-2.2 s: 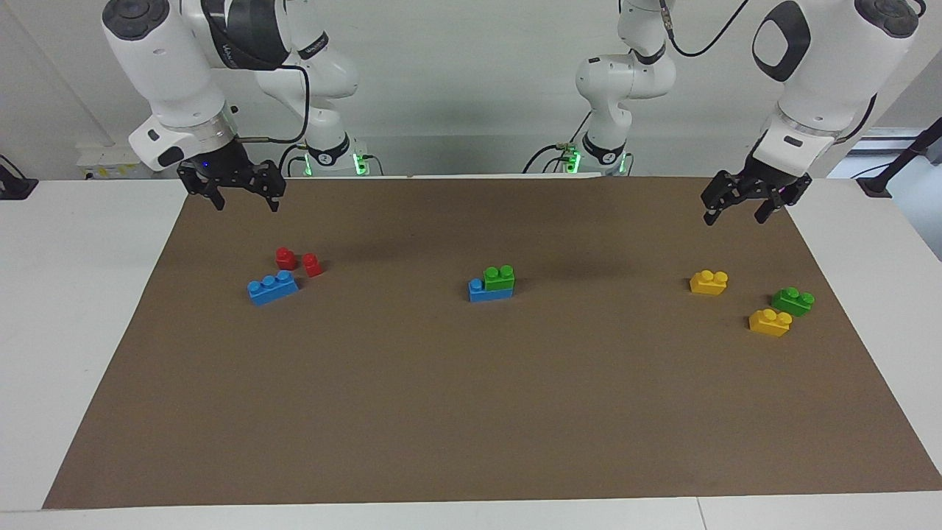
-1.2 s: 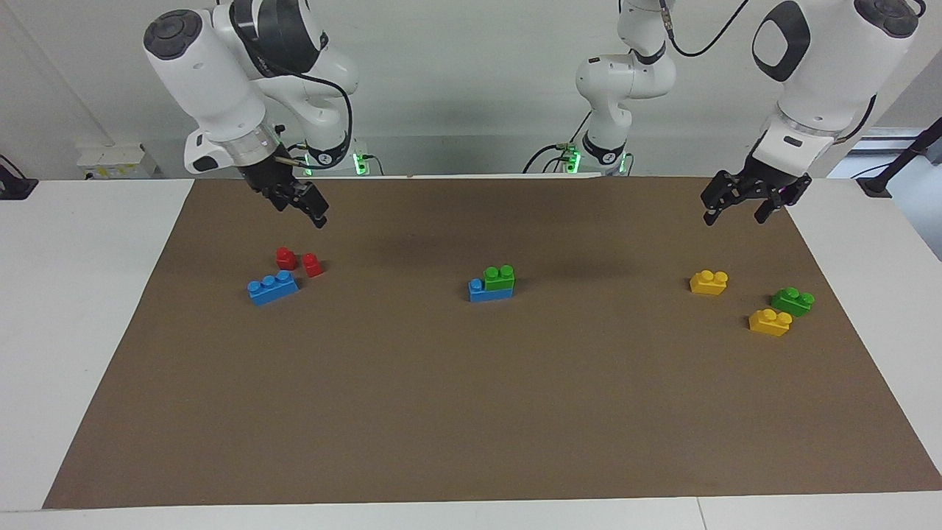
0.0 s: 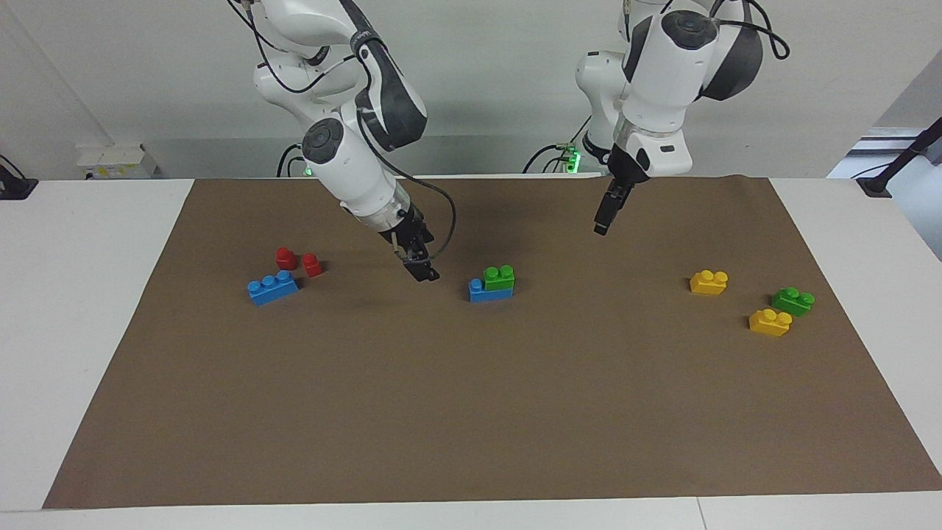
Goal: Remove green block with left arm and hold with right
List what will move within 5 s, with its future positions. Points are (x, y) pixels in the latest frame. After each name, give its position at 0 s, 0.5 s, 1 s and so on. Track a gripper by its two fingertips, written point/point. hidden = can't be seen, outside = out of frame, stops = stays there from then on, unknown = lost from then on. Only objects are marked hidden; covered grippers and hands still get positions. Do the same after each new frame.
robot's left gripper: (602, 232)/(618, 205) (562, 229)/(561, 197) (530, 254)/(521, 222) (515, 274)/(503, 243) (515, 283)/(503, 253) (514, 294)/(502, 263) (514, 294)/(502, 263) (514, 294)/(502, 263) (509, 291)/(501, 268) (507, 287)/(503, 276) (514, 278)/(510, 267)
robot's right gripper: (431, 243)/(436, 277) (451, 253)/(456, 286) (459, 260)/(464, 292) (469, 267)/(473, 298) (472, 272)/(476, 303) (471, 278)/(476, 308) (475, 288)/(477, 303) stops

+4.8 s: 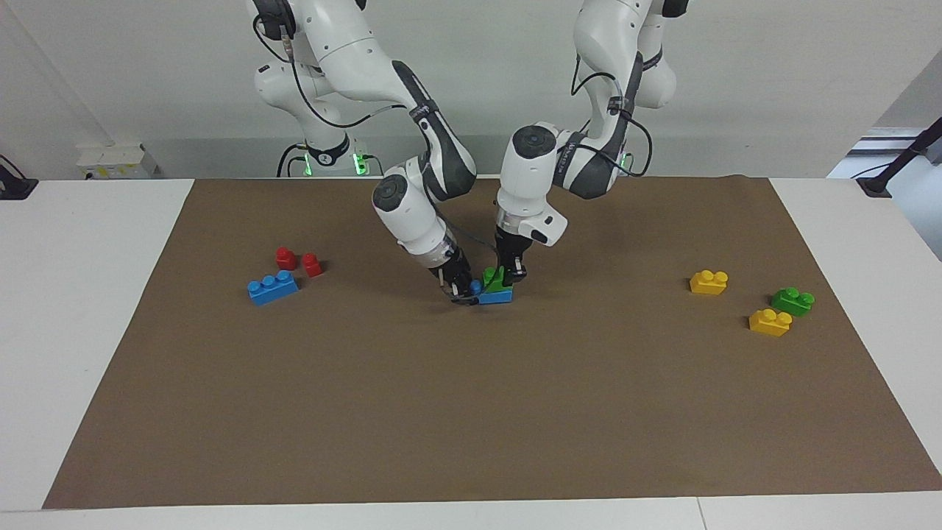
green block: (496, 278) (535, 257) (610, 242) (675, 252) (689, 289) (692, 319) (691, 332) stops
long blue block: (490, 292) (482, 294) (426, 302) (335, 307) (300, 306) (302, 311) stops
robot's left gripper: (507, 286)/(503, 275) (544, 263)/(540, 252) (635, 247)/(631, 234) (694, 252)/(693, 240) (706, 301)/(705, 289) (705, 331)/(704, 319) (704, 343)/(704, 329) (709, 349)/(717, 320) (718, 313)/(736, 288) (722, 256)/(758, 242) (711, 212)/(756, 208)
robot's right gripper: (475, 291)/(476, 303) (474, 292)/(475, 303) (405, 309)/(408, 321) (310, 311)/(313, 323) (286, 309)/(288, 321) (288, 316)/(289, 328) (295, 318)/(297, 335) (287, 303)/(290, 336) (274, 261)/(291, 287) (234, 199)/(275, 208) (226, 212)/(275, 214)

